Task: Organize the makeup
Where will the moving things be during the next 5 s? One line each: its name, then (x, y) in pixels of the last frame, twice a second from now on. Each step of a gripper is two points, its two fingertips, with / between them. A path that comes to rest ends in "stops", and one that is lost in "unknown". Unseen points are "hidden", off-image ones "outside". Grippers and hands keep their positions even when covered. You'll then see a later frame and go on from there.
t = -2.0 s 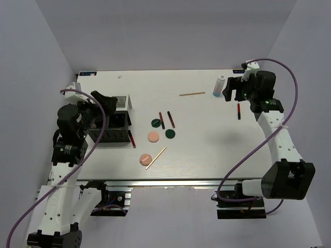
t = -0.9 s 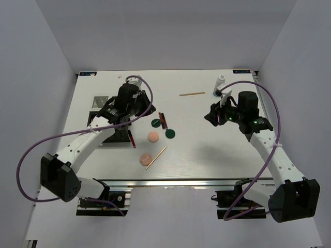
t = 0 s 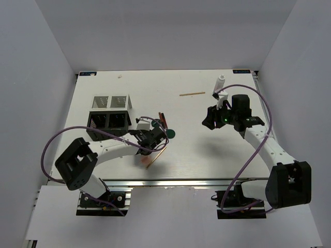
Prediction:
red lip gloss tube with black cap: hidden hidden hidden hidden hidden hidden (120, 121) (107, 108) (102, 118) (102, 123) (102, 125)
robot's left gripper: (132, 145)/(142, 144) (132, 141)/(140, 140) (137, 140)/(140, 140) (145, 139)/(146, 139) (146, 119)/(148, 119) (126, 117)/(128, 116) (122, 122)/(122, 120) (110, 109)/(110, 107) (106, 117)/(105, 115) (107, 122)/(102, 114) (109, 102)/(112, 90)
robot's right gripper: (202, 122)/(209, 119) (202, 119)/(209, 116) (205, 117)/(212, 114) (206, 116)/(213, 112) (206, 115)/(213, 112) (205, 115)/(213, 112) (205, 117)/(212, 114) (205, 119)/(212, 116) (205, 119)/(212, 116) (202, 118)/(209, 115) (164, 111)/(168, 109)

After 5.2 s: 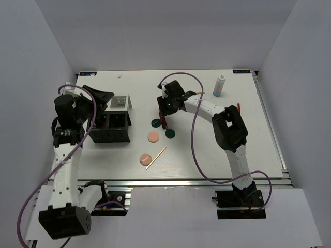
red lip gloss tube with black cap: (164, 121) (165, 121) (167, 121) (168, 114) (143, 105) (101, 113) hidden hidden hidden (96, 124) (96, 124)
robot's left gripper: (107, 104)/(113, 93) (106, 111)/(114, 102) (106, 112)/(114, 102) (106, 112)/(114, 103) (97, 98)/(107, 92) (92, 90)/(103, 86) (93, 97)/(105, 92) (105, 91)/(105, 91) (151, 109)/(162, 104) (160, 119)/(170, 116) (157, 116)/(165, 115)
robot's right gripper: (161, 115)/(166, 113) (164, 116)/(168, 114) (164, 118)/(168, 116) (168, 115)/(169, 115) (146, 94)/(146, 94) (88, 107)/(88, 105) (90, 111)/(92, 106) (102, 103)/(102, 103) (203, 85)/(212, 81) (229, 98)/(234, 97) (230, 103)/(234, 102)

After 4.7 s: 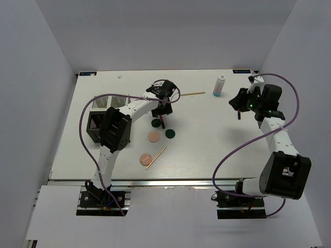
red lip gloss tube with black cap: (162, 120) (162, 121) (162, 118) (162, 113) hidden hidden hidden hidden hidden hidden (97, 124)
red lip gloss tube with black cap: (239, 111) (239, 111) (239, 111) (239, 111) (239, 111) (239, 111) (239, 111) (239, 111) (236, 113) (211, 113) (188, 112)
robot's left gripper: (157, 116)/(166, 114) (157, 117)/(163, 116) (159, 116)/(160, 116) (159, 97)/(160, 97) (101, 95)/(102, 94) (87, 106)/(88, 106) (86, 110)/(95, 105) (101, 104)/(116, 97) (114, 103)/(126, 97) (164, 115)/(172, 107) (181, 111)/(186, 103)
robot's right gripper: (230, 101)/(234, 101) (230, 103)/(234, 102) (230, 104)/(235, 103) (228, 106)/(236, 105) (225, 108)/(232, 107) (225, 110)/(233, 107) (236, 110)/(244, 109) (235, 114)/(242, 113) (239, 113)/(239, 113) (210, 111)/(211, 111) (188, 114)/(189, 113)

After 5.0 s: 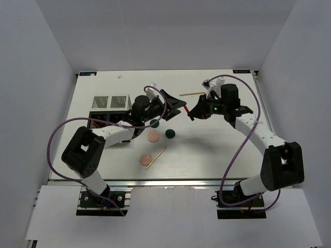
red lip gloss tube with black cap: (188, 112) (186, 114) (178, 112) hidden hidden hidden hidden (99, 123) hidden hidden (99, 123)
dark green round puff: (170, 134) (170, 134) (170, 134) (170, 134) (170, 134) (170, 134) (170, 134) (169, 135) (166, 135) (140, 120) (119, 117)
robot's left gripper: (181, 111)/(186, 103) (185, 110)/(188, 107) (184, 109)/(186, 108) (135, 96)/(137, 95) (86, 117)/(88, 116) (89, 113)/(92, 112) (87, 113)/(102, 106) (92, 106)/(108, 98) (98, 111)/(112, 103) (101, 119)/(114, 111) (99, 120)/(112, 112)
robot's right gripper: (188, 114)/(189, 113) (185, 115)/(185, 114) (183, 115)/(186, 114) (185, 116)/(185, 116) (185, 120)/(185, 120) (184, 127)/(186, 124) (176, 134)/(180, 130) (170, 132)/(173, 129) (169, 134)/(169, 134) (144, 109)/(144, 109) (117, 113)/(117, 113)

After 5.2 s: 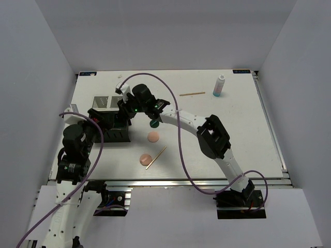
dark green round puff with ribbon: (154, 123) (154, 123) (154, 123) (154, 123) (155, 123) (150, 114) (143, 100) hidden hidden hidden hidden
peach round puff: (153, 137) (153, 137) (153, 137) (153, 137) (153, 137) (153, 137) (153, 137) (153, 137) (154, 137) (150, 131) (123, 103)
robot's left gripper: (99, 121)/(112, 112) (123, 106)/(126, 104) (151, 110)/(162, 108) (148, 122)/(155, 121) (152, 124)/(154, 123) (154, 116)/(154, 116) (119, 108)/(119, 108) (111, 120)/(117, 117) (106, 112)/(118, 108) (115, 133)/(127, 128) (121, 148)/(132, 144)
robot's right gripper: (118, 115)/(120, 111) (142, 98)/(143, 98) (182, 128)/(186, 123) (185, 125)/(188, 119) (185, 125)/(188, 119) (180, 139)/(181, 133) (165, 138)/(170, 133) (157, 130)/(163, 125) (153, 135)/(157, 131) (155, 133)/(155, 133) (120, 97)/(120, 97)

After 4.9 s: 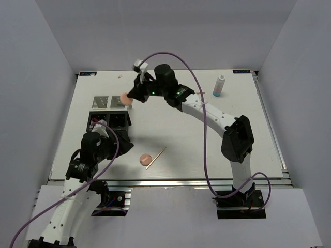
peach round puff: (126, 99) (112, 118) (121, 127) (121, 127) (121, 127) (121, 127) (121, 126) hidden (121, 126) (121, 126) hidden
peach round puff with ribbon: (146, 160) (146, 160) (146, 160) (146, 160) (146, 160) (146, 159) (148, 157) (149, 127) (127, 121) (121, 124) hidden
robot's left gripper: (121, 149)/(132, 144) (120, 151)/(130, 146) (122, 151)/(132, 146) (129, 150)/(136, 146) (135, 161)/(145, 158) (139, 158)/(145, 156) (145, 155)/(145, 155) (152, 124)/(152, 124) (117, 114)/(117, 114) (122, 110)/(123, 109) (157, 137)/(166, 139)
robot's right gripper: (127, 96)/(127, 96) (114, 111)/(114, 111) (117, 117)/(121, 111) (157, 93)/(157, 92) (179, 115)/(180, 113) (183, 115)/(185, 114) (185, 115)/(187, 113) (186, 118)/(188, 116) (183, 128)/(186, 123) (186, 130)/(188, 126) (195, 125)/(197, 122)

